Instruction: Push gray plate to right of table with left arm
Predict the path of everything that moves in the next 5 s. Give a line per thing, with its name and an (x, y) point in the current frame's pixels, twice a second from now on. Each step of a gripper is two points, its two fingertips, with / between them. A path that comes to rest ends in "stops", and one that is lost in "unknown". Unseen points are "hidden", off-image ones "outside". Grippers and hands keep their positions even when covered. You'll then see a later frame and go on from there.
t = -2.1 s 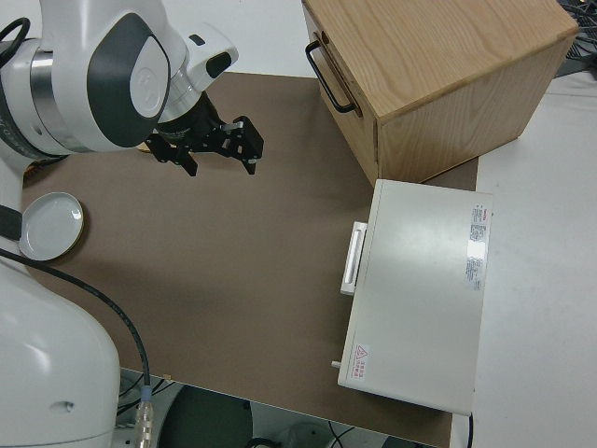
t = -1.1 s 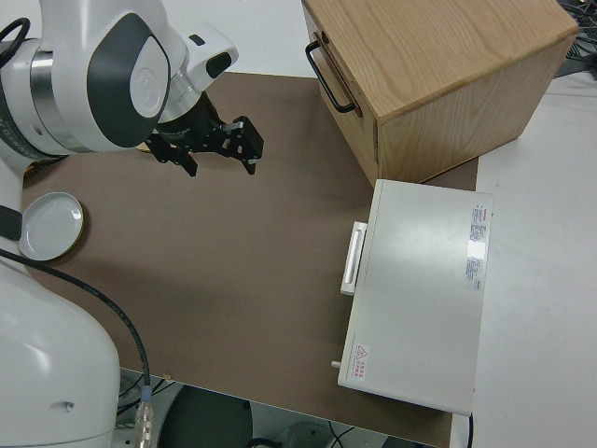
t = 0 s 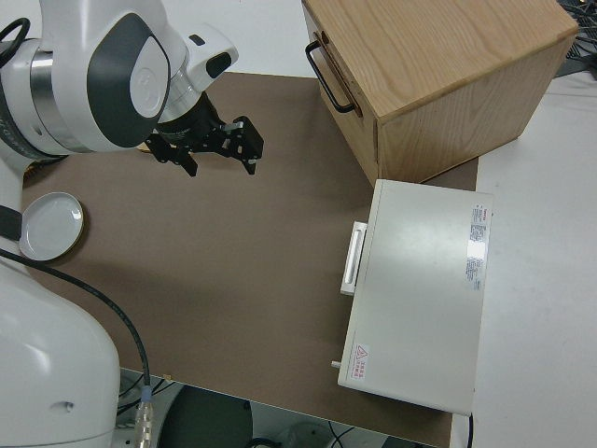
gray plate: (50, 227) (50, 227) (50, 227) (50, 227) (50, 227) (50, 227) (50, 227) (50, 227) (52, 229) (55, 233) (84, 240)
left gripper: outside outside outside outside outside outside outside (24, 235)/(21, 239) (26, 235)/(23, 239) (29, 234)/(26, 239) (54, 242)/(51, 246)

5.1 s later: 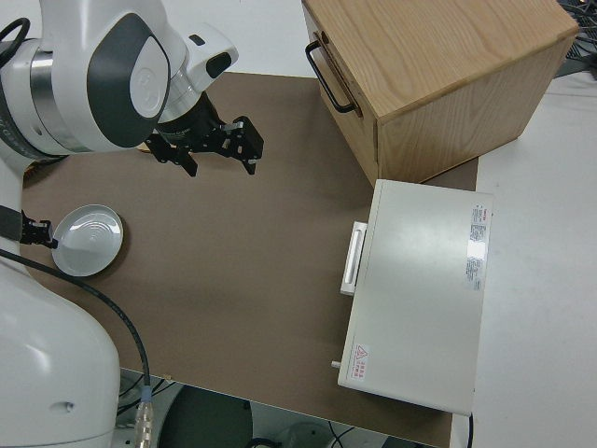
gray plate: (88, 241) (118, 246) (149, 252) (175, 257) (181, 260) (188, 263) stops
left gripper: (58, 243)/(55, 247) (87, 250)/(85, 255) (117, 258)/(114, 263) (143, 264)/(138, 269) (151, 265)/(136, 271) (160, 265)/(134, 272) (141, 250)/(109, 256) (85, 215)/(51, 216) outside outside outside

